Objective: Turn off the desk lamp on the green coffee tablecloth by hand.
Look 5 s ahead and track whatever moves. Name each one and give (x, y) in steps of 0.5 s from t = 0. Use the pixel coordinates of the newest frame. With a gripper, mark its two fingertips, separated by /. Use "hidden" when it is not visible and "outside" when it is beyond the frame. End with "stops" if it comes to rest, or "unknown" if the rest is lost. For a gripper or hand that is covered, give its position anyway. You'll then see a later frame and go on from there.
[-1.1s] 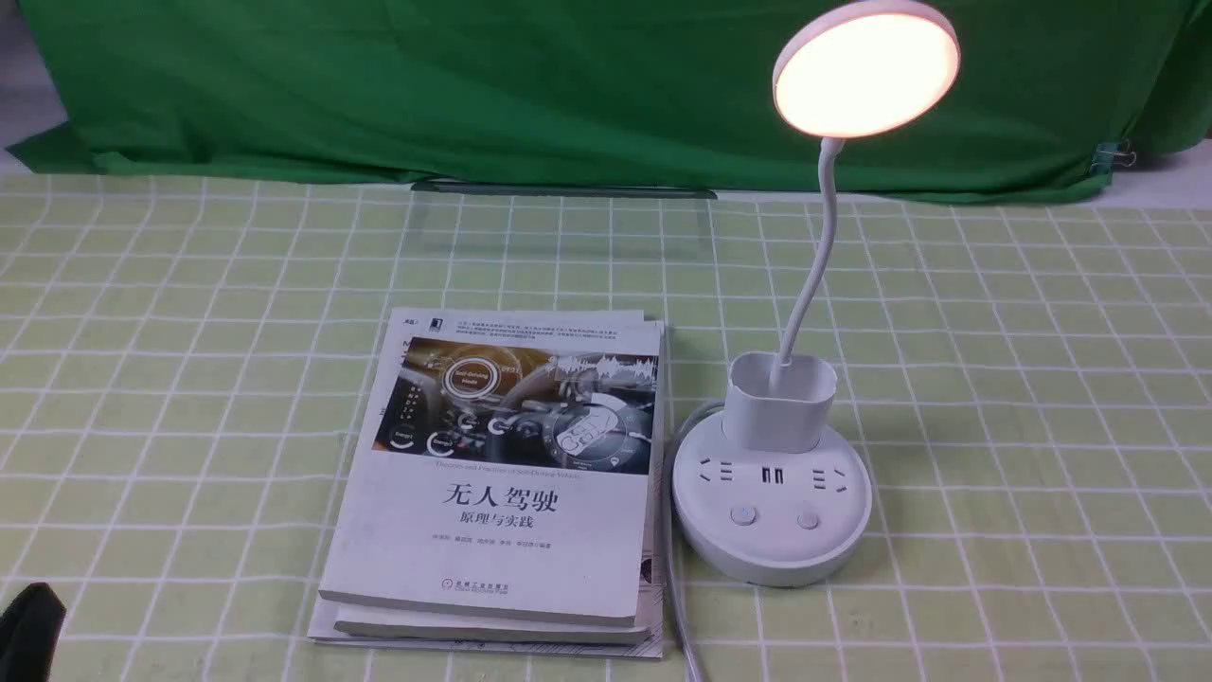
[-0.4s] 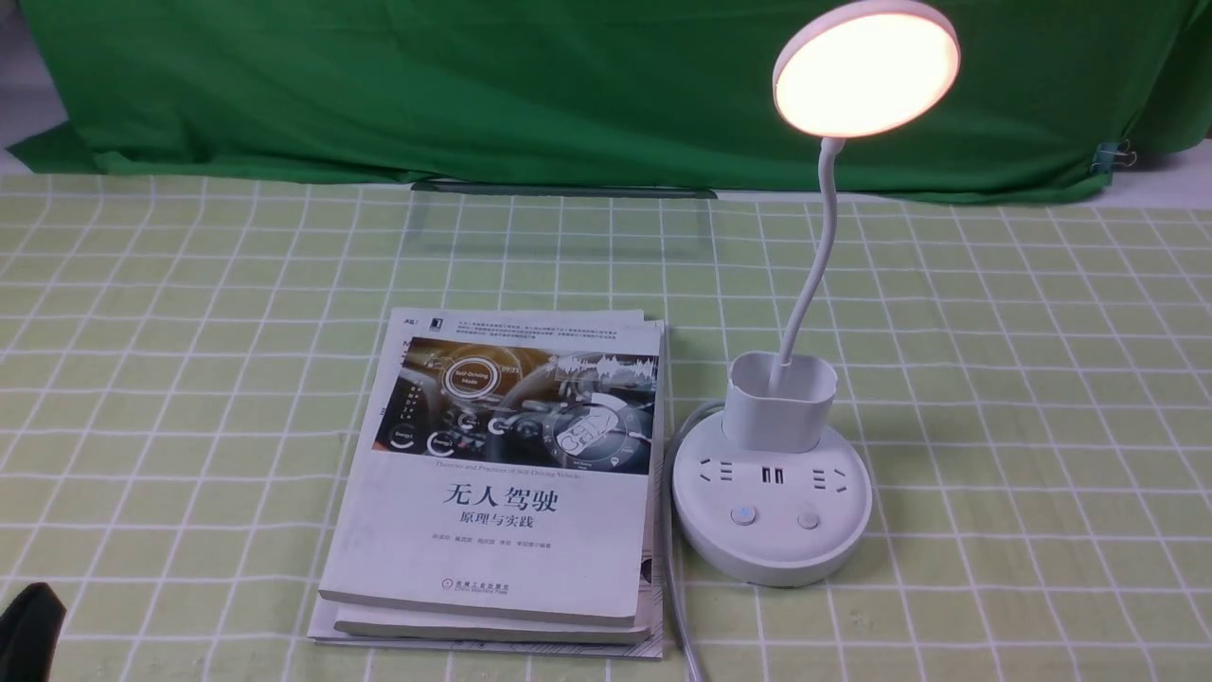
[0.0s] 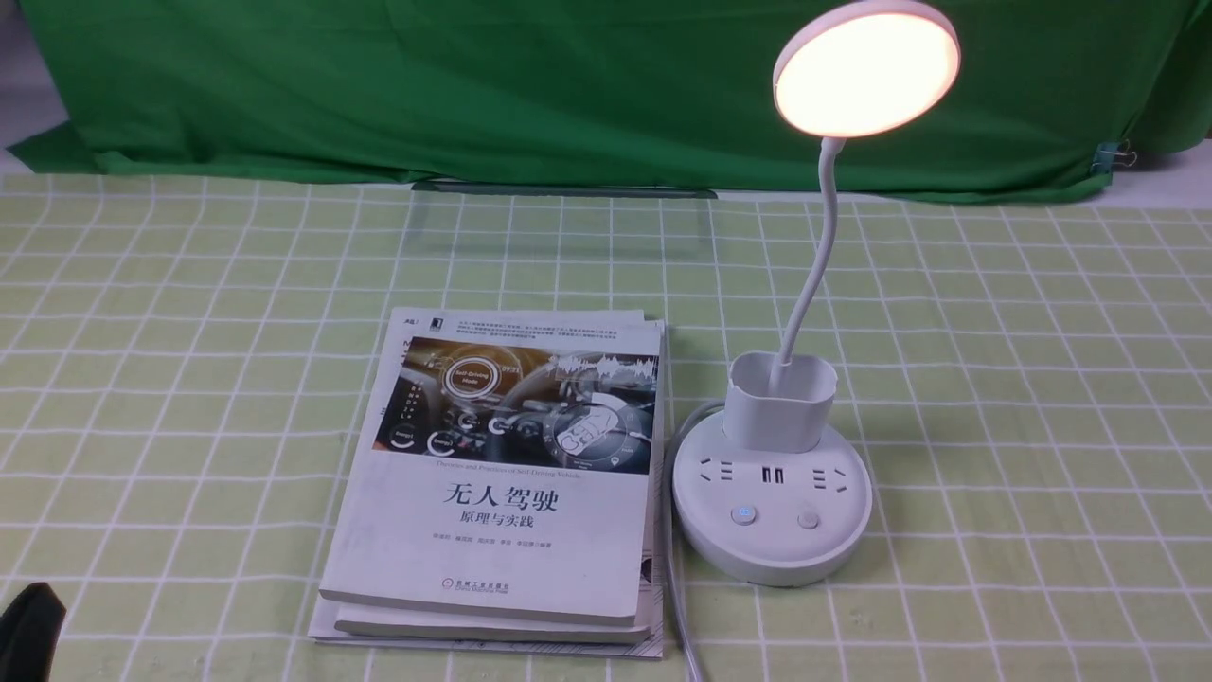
robot's right gripper: outside outside outside outside (906, 426)/(912, 424) (786, 454)/(791, 452) (776, 479)/(781, 476) (783, 458)/(789, 455) (779, 474)/(785, 472) (781, 464)/(786, 461) (783, 420)/(788, 417)

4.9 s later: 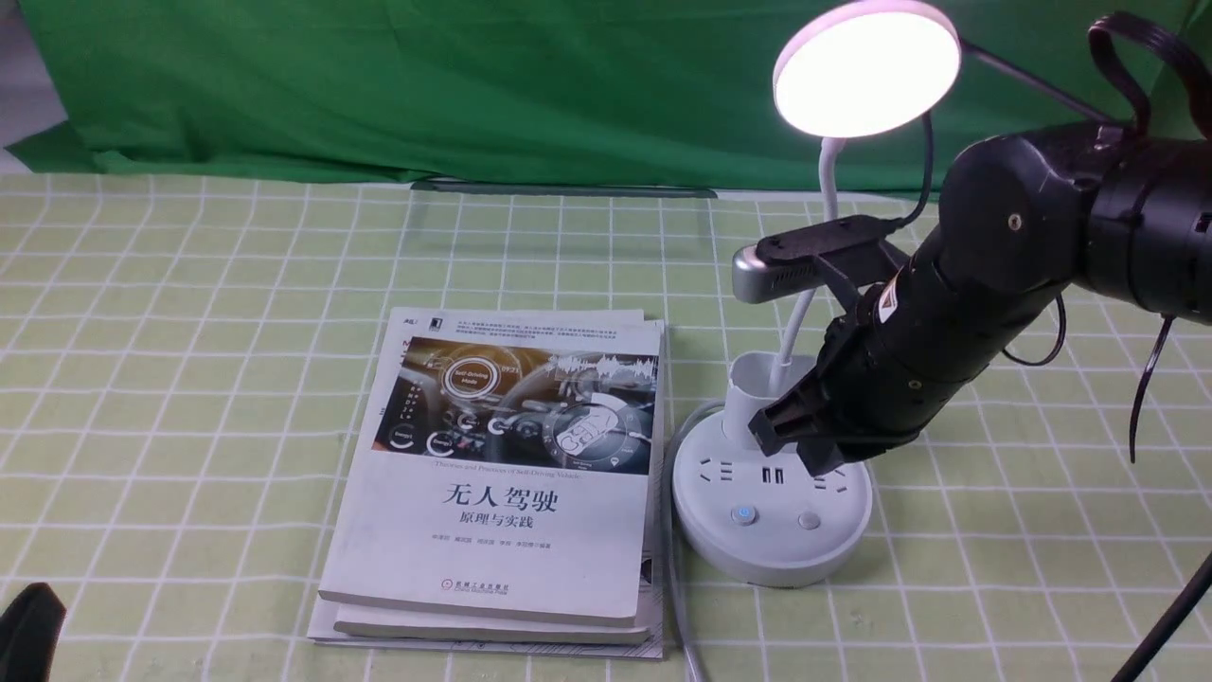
robot's right gripper: (785, 418)/(790, 415) (781, 478)/(786, 476) (786, 464)/(791, 462) (891, 509)/(897, 506) (976, 493)/(984, 489) (1200, 459)/(1209, 456) outside outside outside stops

